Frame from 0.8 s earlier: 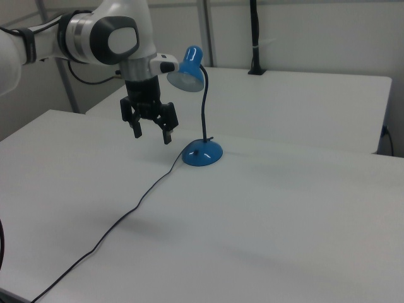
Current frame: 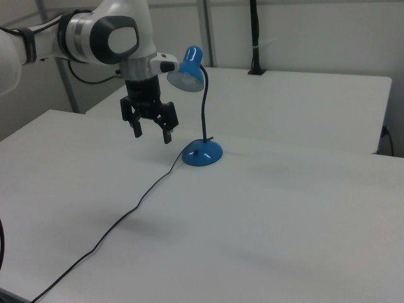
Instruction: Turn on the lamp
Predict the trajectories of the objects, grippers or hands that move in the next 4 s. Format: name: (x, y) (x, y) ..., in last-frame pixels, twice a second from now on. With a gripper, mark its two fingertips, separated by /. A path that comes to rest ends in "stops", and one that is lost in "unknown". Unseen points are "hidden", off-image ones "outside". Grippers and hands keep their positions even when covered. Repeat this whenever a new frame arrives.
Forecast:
gripper: (167, 142)/(141, 137) (173, 142)/(149, 138) (178, 141)/(174, 140) (188, 141)/(187, 141) (189, 146)/(189, 146) (195, 145)/(195, 145) stops

